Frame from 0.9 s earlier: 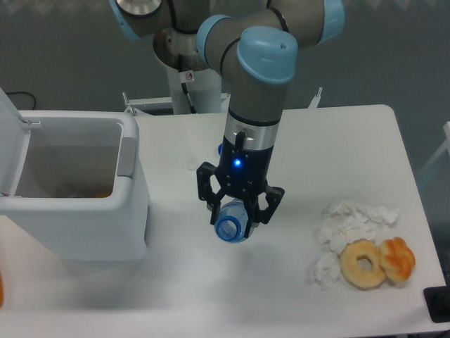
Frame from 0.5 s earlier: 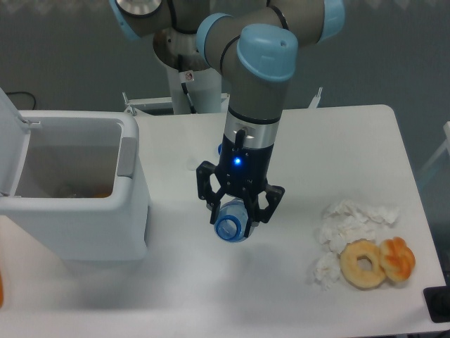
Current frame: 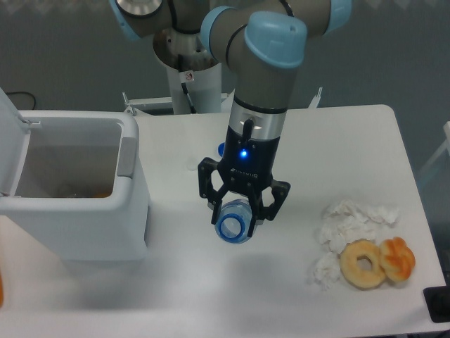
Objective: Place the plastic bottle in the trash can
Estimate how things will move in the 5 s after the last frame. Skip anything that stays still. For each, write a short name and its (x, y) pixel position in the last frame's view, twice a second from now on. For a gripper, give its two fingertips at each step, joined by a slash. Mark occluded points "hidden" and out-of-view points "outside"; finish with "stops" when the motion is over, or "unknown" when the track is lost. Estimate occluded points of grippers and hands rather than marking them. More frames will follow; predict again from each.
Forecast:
blue plastic bottle: (235, 221) (231, 213) (208, 182) (155, 136) (116, 128) (76, 120) (61, 126) (58, 131) (55, 136) (58, 147) (95, 195)
gripper: (250, 231)/(217, 219) (251, 220)/(215, 210) (245, 183)/(205, 172) (183, 126)/(141, 110) (119, 105)/(77, 84) (82, 110)/(43, 87) (74, 127)/(37, 103) (69, 137)/(35, 112) (59, 140)/(27, 115) (59, 143)/(25, 116) (69, 145)/(23, 108)

